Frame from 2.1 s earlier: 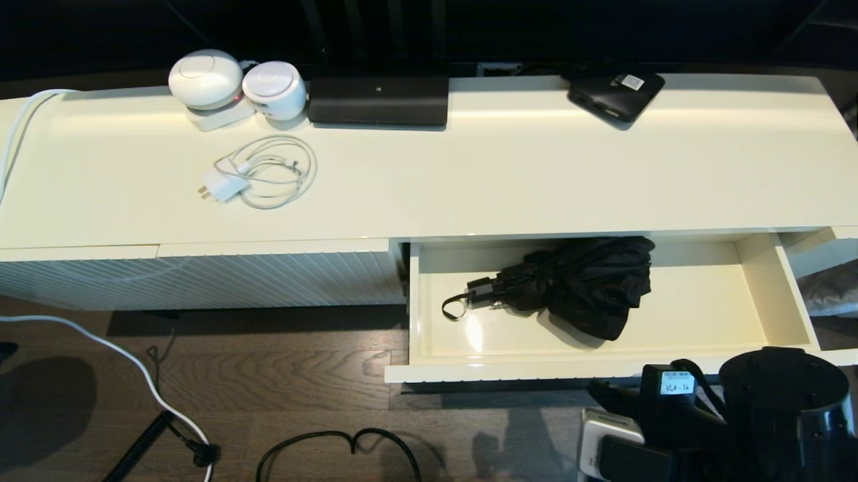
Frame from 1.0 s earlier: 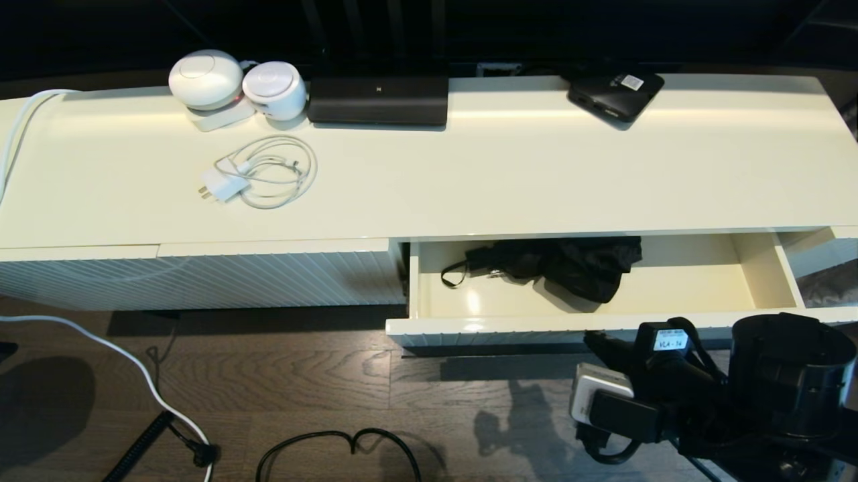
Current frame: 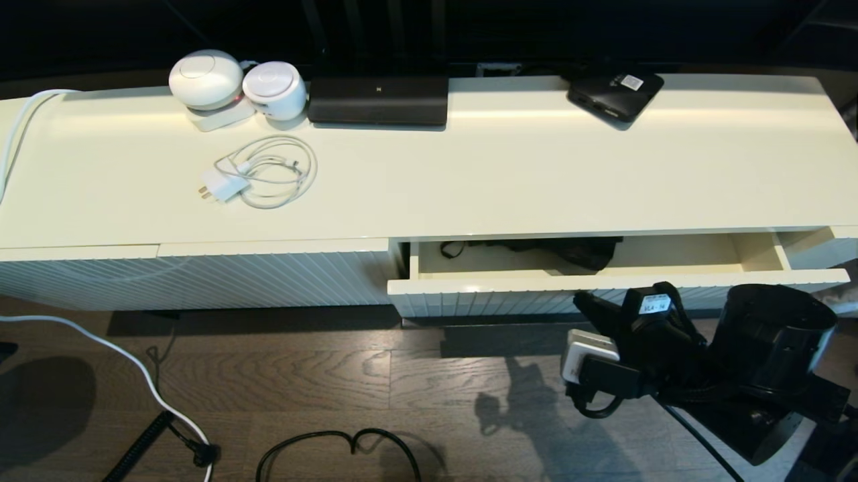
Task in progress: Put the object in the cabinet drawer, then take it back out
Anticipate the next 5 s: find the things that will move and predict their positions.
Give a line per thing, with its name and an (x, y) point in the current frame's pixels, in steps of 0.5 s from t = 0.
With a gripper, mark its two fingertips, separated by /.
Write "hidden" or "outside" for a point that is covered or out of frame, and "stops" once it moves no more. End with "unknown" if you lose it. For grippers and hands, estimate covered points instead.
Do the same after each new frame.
robot's right gripper: (577, 302)/(577, 301) (575, 282)/(576, 280) (564, 273)/(565, 271) (560, 268)/(560, 267) (574, 281)/(575, 279) (651, 312)/(652, 310) (772, 326)/(774, 325) outside outside (745, 308)/(746, 306) (634, 339)/(638, 300)

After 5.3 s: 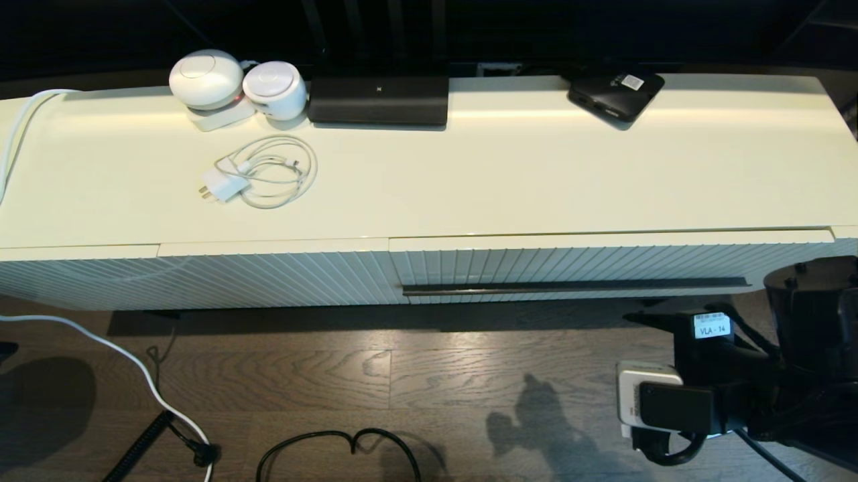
robot's right gripper: (628, 380)/(626, 322) (621, 400)/(616, 327) (606, 393)/(602, 322) (608, 391)/(607, 321) (594, 385)/(596, 317) (582, 375)/(590, 309) (582, 380)/(583, 313) (583, 365)/(578, 300) (580, 367)/(574, 303) (579, 363)/(574, 299) (577, 356)/(572, 294)

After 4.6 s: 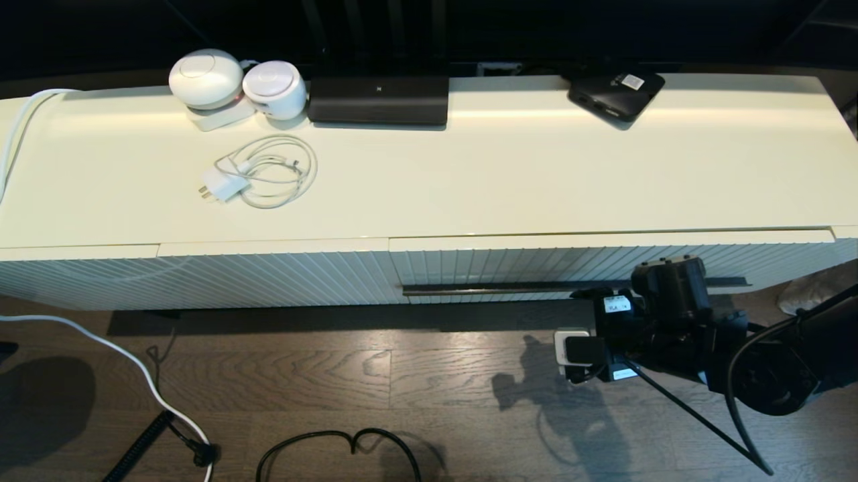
robot's right gripper: (579, 363)/(573, 300) (577, 354)/(571, 292) (575, 348)/(570, 287) (579, 361)/(573, 300) (583, 374)/(575, 312) (594, 392)/(584, 326) (606, 412)/(593, 343) (625, 402)/(618, 356) (685, 345)/(685, 343) (693, 310)/(693, 308) (653, 286)/(653, 284)

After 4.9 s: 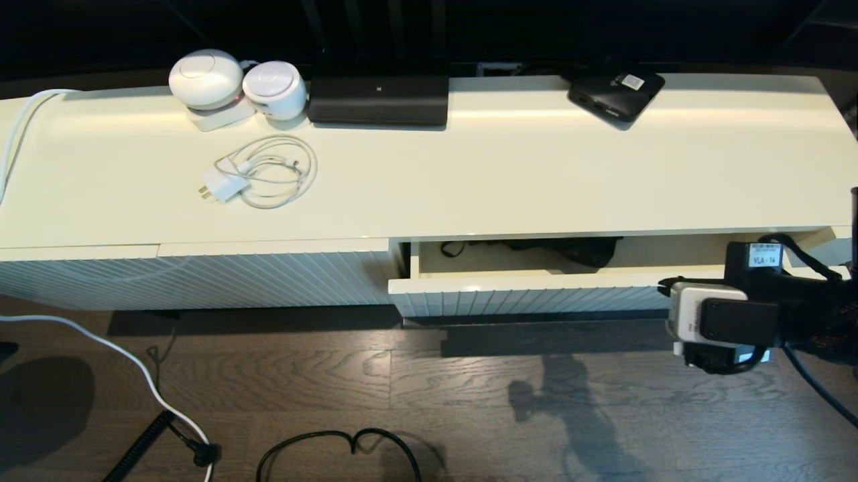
cream cabinet drawer: (602, 265) (602, 265) (602, 265) (602, 265) (604, 272) (606, 282) (609, 295) (612, 314) (615, 334) stops
black folding umbrella: (559, 233) (559, 233) (559, 233) (559, 233) (562, 246) (566, 260) (571, 275) (576, 294) (581, 310) stops
robot's right gripper: (661, 291)/(661, 289) (643, 273)/(643, 271) (635, 272)/(635, 270) (629, 269)/(629, 268) (631, 288)/(631, 287) (633, 315)/(633, 314) (644, 350)/(644, 348) (651, 382)/(651, 381) (661, 412)/(660, 411) (659, 392)/(659, 390) (672, 344)/(672, 342)

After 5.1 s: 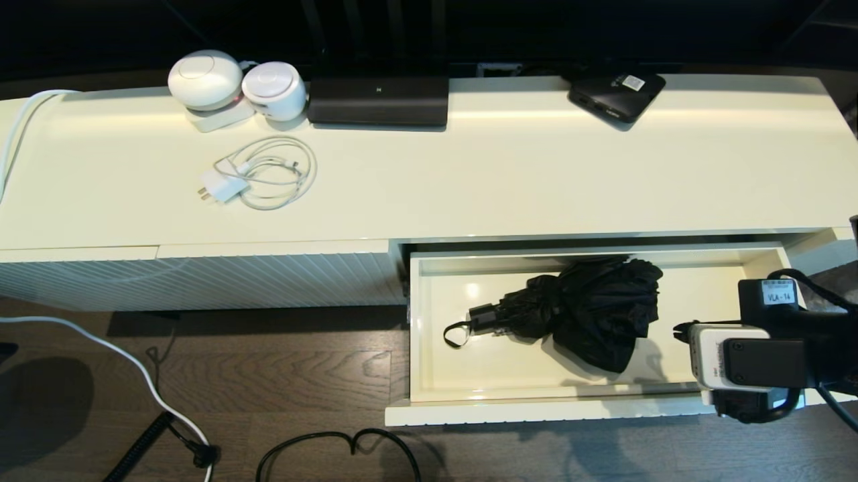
robot's right gripper: (676, 340)/(676, 338) (670, 323)/(670, 321) (657, 346)/(649, 318) (657, 362)/(636, 300) (638, 359)/(614, 291) (632, 354)/(608, 286) (628, 353)/(606, 287) (622, 355)/(602, 289) (616, 337)/(609, 314) (615, 334)/(614, 331) (629, 317)/(629, 314)

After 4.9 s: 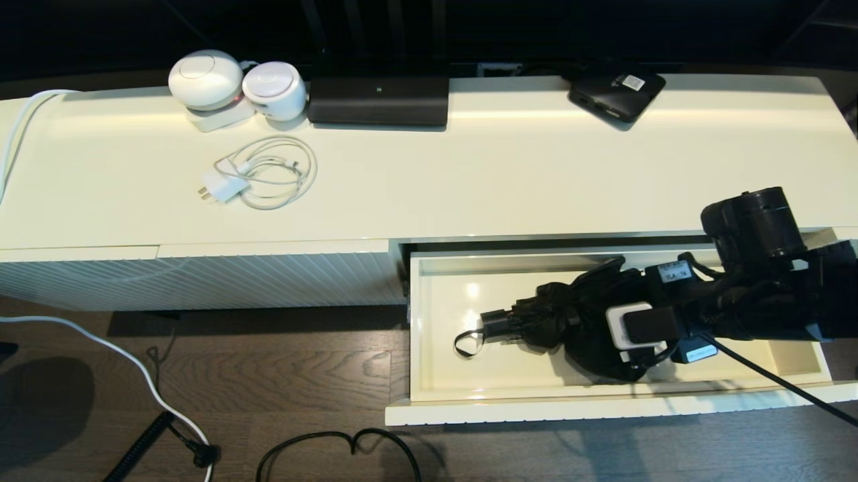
black folding umbrella: (590, 319) (606, 308) (621, 297) (660, 277) (681, 225) (671, 175) (635, 152) (608, 151) stops
robot's right gripper: (626, 319)/(626, 316) (649, 305)/(648, 301) (672, 296)/(672, 293) (709, 276)/(709, 272) (745, 217)/(746, 212) (736, 164)/(737, 159) (686, 139)/(687, 135) (656, 140)/(657, 137) (646, 142)/(649, 132) (648, 163)/(666, 103) (703, 208)/(723, 118)

